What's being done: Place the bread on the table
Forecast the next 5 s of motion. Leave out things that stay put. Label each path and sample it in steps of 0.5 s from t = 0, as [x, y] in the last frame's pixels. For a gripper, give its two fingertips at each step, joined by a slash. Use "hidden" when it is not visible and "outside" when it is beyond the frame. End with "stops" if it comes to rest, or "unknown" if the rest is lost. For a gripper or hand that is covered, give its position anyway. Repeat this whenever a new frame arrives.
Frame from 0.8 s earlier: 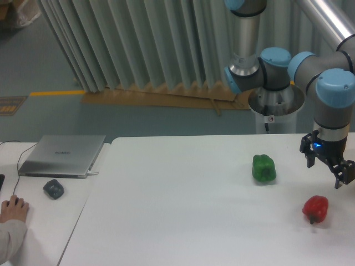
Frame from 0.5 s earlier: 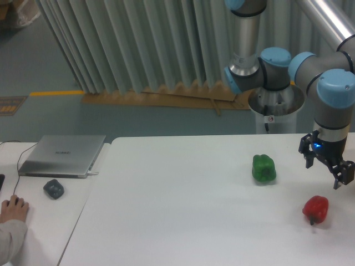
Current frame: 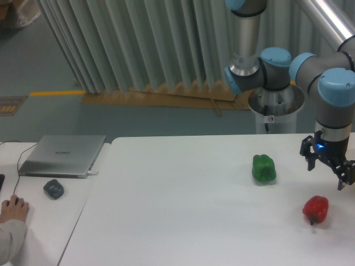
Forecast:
gripper: [342, 188]/[313, 170] [347, 187]/[318, 169] outside outside outside outside outside outside outside outside outside

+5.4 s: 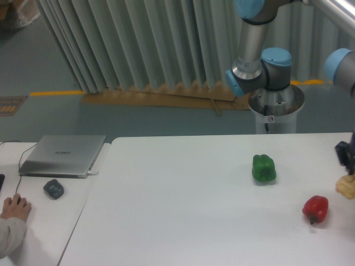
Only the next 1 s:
piece of bread: [347, 186] [296, 197] [266, 195]
gripper: outside/[351, 176] [303, 195]/[294, 189] [275, 195]/[266, 189]

